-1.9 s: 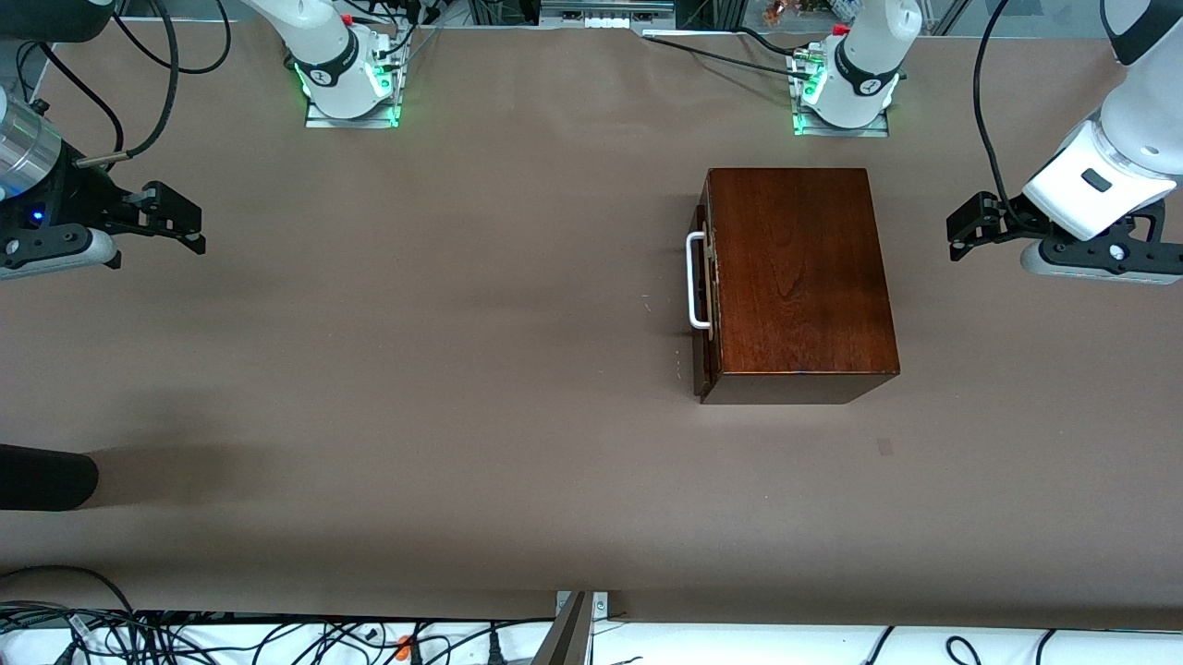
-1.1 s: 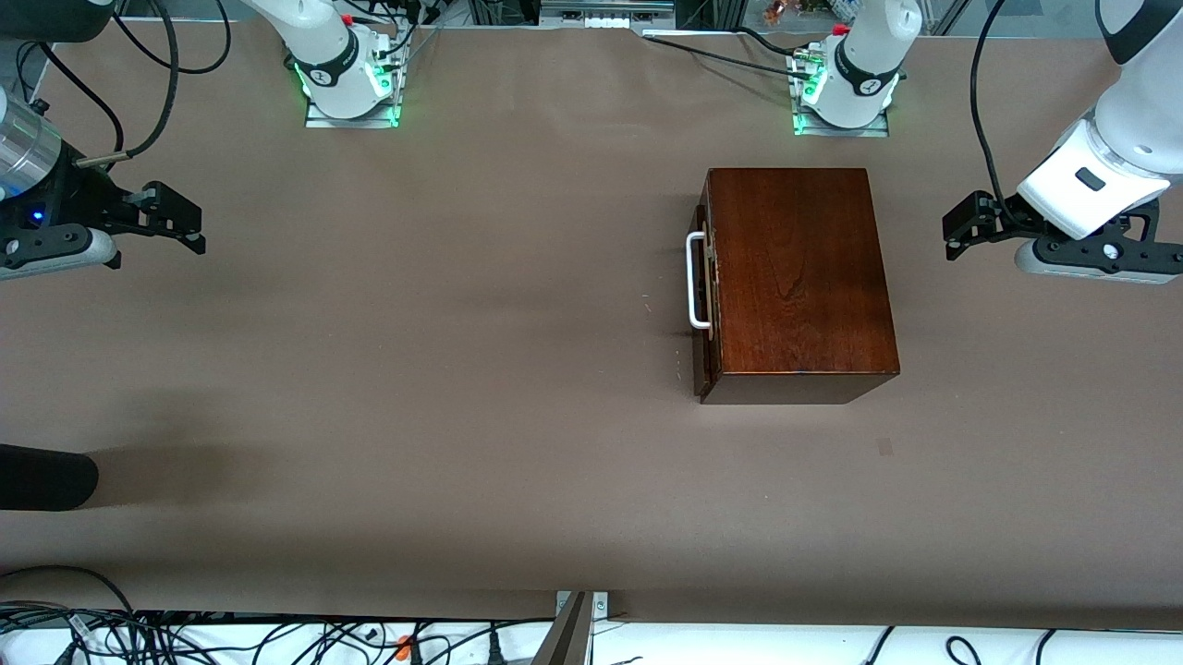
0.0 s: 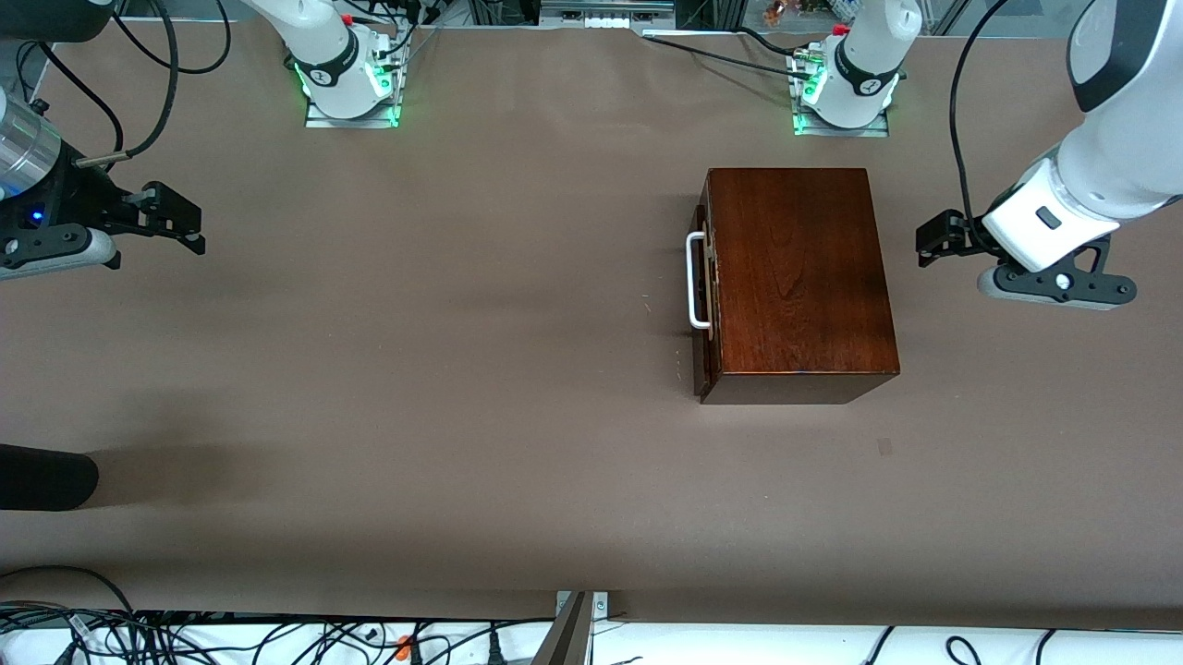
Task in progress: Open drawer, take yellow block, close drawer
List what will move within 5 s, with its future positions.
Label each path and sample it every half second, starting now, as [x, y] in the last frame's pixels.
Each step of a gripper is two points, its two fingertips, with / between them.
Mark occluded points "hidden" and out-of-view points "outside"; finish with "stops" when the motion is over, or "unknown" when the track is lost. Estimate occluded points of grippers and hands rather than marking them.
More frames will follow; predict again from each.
wooden drawer with white handle: [780, 283] [780, 283] [780, 283] [780, 283] [780, 283] [780, 283] [780, 283] [776, 283] [760, 283] [749, 283] [743, 283]
robot's left gripper: [923, 259]/[996, 267] [880, 241]/[953, 255] [788, 257]/[857, 269] [655, 255]/[717, 259] [627, 264]/[681, 265] [641, 281]/[692, 280] [645, 291]/[694, 287] [641, 298]/[690, 291] [619, 296]/[669, 290] [607, 295]/[657, 291] [600, 294]/[651, 290]

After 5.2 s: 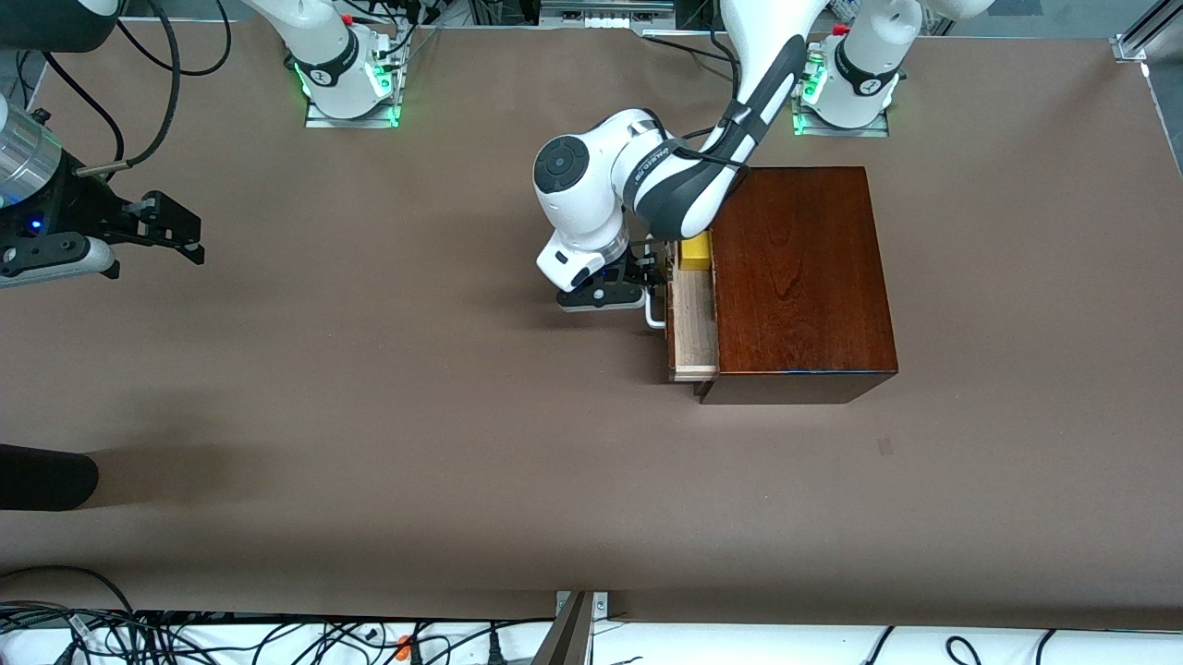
wooden drawer with white handle: [741, 283] [727, 283] [716, 283] stops
yellow block: [695, 249] [683, 249] [670, 249] stops
robot's left gripper: [598, 293]/[649, 290] [584, 291]/[635, 289] [549, 262]/[604, 262] [658, 252]/[724, 257] [826, 274]/[901, 281] [923, 259]/[1000, 268] [941, 234]/[1018, 241] [939, 215]/[1016, 223] stops
robot's right gripper: [120, 271]/[198, 258] [120, 271]/[198, 258] [119, 271]/[197, 258] [115, 271]/[193, 259] [192, 260]/[267, 238] [419, 240]/[470, 198] [592, 239]/[611, 189] [656, 257]/[660, 211] [666, 280]/[669, 236] [670, 271]/[672, 226] [665, 265]/[667, 220]

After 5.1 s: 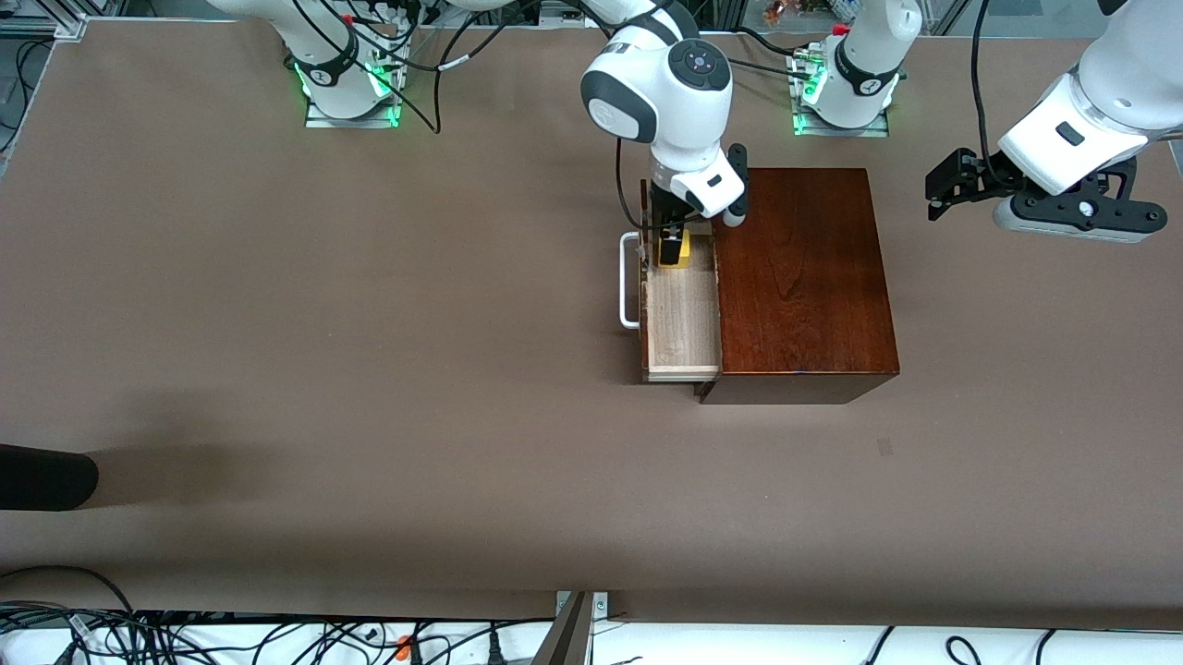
yellow block: [673, 249] [673, 249] [673, 249] [670, 252] [672, 247] [584, 296] [428, 359] [317, 393] [322, 379] [330, 347] [335, 336]
robot's left gripper: [934, 213]/[1012, 222] [931, 212]/[1009, 222] [930, 213]/[1007, 223] [930, 212]/[1007, 222] [929, 211]/[1006, 221] [926, 210]/[1003, 220] [904, 201]/[980, 216] [775, 181]/[827, 225] [638, 209]/[656, 264] [605, 243]/[596, 293] [602, 253]/[590, 301]
robot's right gripper: [666, 262]/[669, 217] [669, 259]/[671, 215] [665, 271]/[667, 227] [664, 266]/[665, 240] [657, 270]/[660, 243] [611, 283]/[621, 252] [379, 394]/[407, 363] [286, 392]/[316, 370] [308, 381]/[337, 367] [314, 341]/[341, 336] [312, 337]/[347, 332]

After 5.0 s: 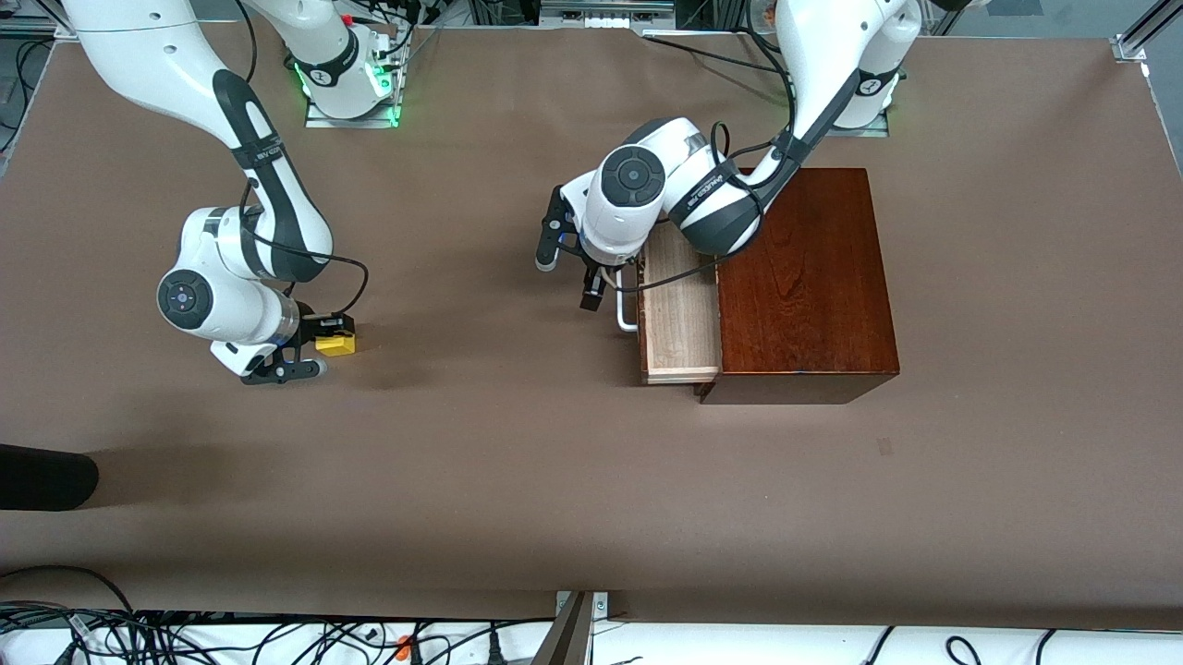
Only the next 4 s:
wooden drawer with white handle: [712, 284] [730, 284] [757, 283] [780, 283] stops
robot's left gripper: [600, 252]/[589, 300] [614, 257]/[603, 305] [656, 264]/[648, 314] [677, 275]/[669, 325] [681, 274]/[674, 324] [653, 240]/[662, 294] [759, 207]/[809, 252] [932, 238]/[1012, 250] [967, 255]/[1045, 260]
robot's right gripper: [314, 336]/[346, 332] [265, 347]/[319, 340] [197, 277]/[262, 264] [170, 260]/[238, 251] [131, 256]/[207, 249] [126, 249]/[202, 242] [141, 249]/[216, 241] stops

